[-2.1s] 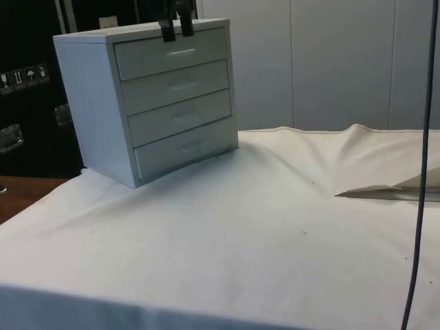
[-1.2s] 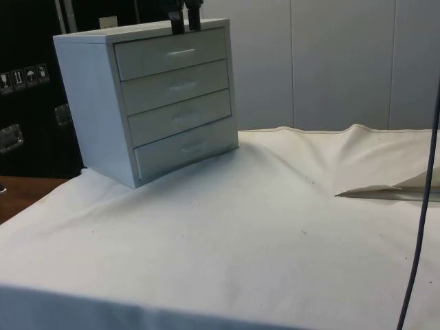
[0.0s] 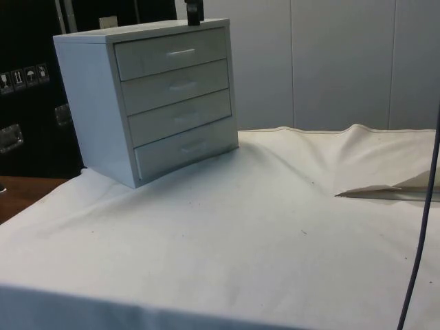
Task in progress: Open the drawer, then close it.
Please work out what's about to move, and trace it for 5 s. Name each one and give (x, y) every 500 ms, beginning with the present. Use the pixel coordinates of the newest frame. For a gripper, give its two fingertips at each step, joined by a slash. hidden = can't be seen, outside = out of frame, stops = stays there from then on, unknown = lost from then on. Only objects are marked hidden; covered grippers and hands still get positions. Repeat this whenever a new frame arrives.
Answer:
black two-finger gripper: (194, 25)/(199, 21) (197, 24)/(198, 19) (197, 27)/(197, 21) (200, 24)/(197, 17) (204, 21)/(197, 14) (208, 18)/(197, 10) (210, 17)/(194, 10) (214, 23)/(193, 15) (216, 29)/(192, 20) (217, 33)/(189, 24) (215, 36)/(186, 24)

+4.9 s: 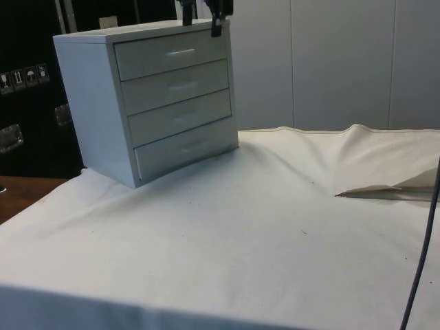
black two-finger gripper: (216, 36)/(187, 25) (214, 38)/(184, 23) (208, 46)/(181, 29) (206, 53)/(180, 34) (207, 61)/(180, 42) (207, 67)/(181, 48) (207, 70)/(181, 49) (203, 74)/(178, 51) (201, 75)/(179, 56) (193, 68)/(183, 58) (190, 57)/(188, 54)

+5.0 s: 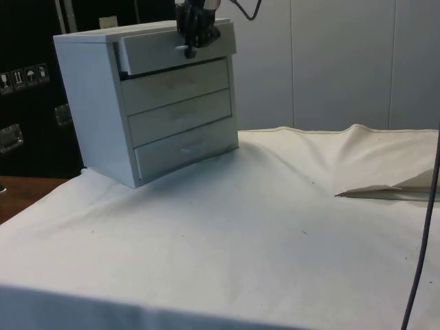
light grey drawer with handle: (176, 49) (177, 51) (178, 54) (182, 55) (186, 57) (191, 58) (195, 59) (195, 66) (194, 71) stops
black two-finger gripper: (190, 57)/(188, 54) (192, 60)/(190, 57) (194, 64)/(192, 61) (202, 66)/(200, 62) (211, 67)/(208, 64) (220, 69)/(217, 66) (229, 71)/(226, 68) (235, 74)/(228, 68) (242, 78)/(224, 62) (253, 84)/(222, 57) (263, 96)/(229, 68)

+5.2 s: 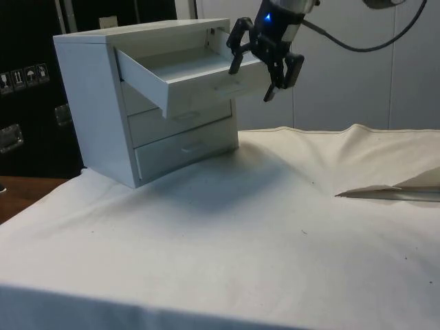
light grey drawer with handle: (192, 73) (192, 73) (192, 73) (192, 73) (192, 73) (192, 73) (192, 73) (192, 71) (191, 69) (189, 65) (186, 61)
black two-finger gripper: (267, 100)/(232, 73) (267, 105)/(239, 83) (265, 107)/(246, 93) (257, 101)/(254, 99) (255, 93)/(252, 91) (248, 86)/(246, 84) (237, 83)/(235, 80) (234, 79)/(232, 77) (231, 74)/(229, 72) (227, 67)/(225, 65) (220, 60)/(218, 58)

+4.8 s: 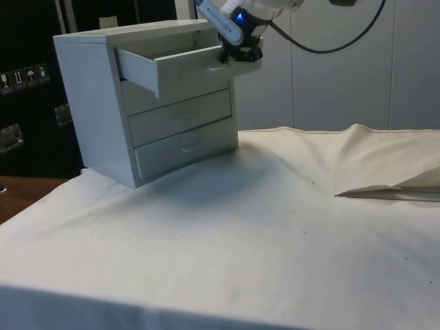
light grey drawer with handle: (188, 63) (184, 59) (179, 55) (175, 54) stops
black two-finger gripper: (223, 63)/(221, 60) (214, 56)/(212, 54) (204, 49)/(202, 47) (194, 46)/(192, 44) (188, 46)/(186, 44) (187, 47)/(185, 45) (191, 47)/(189, 45) (201, 47)/(199, 45) (211, 46)/(209, 44) (219, 49)/(211, 42) (223, 52)/(207, 39)

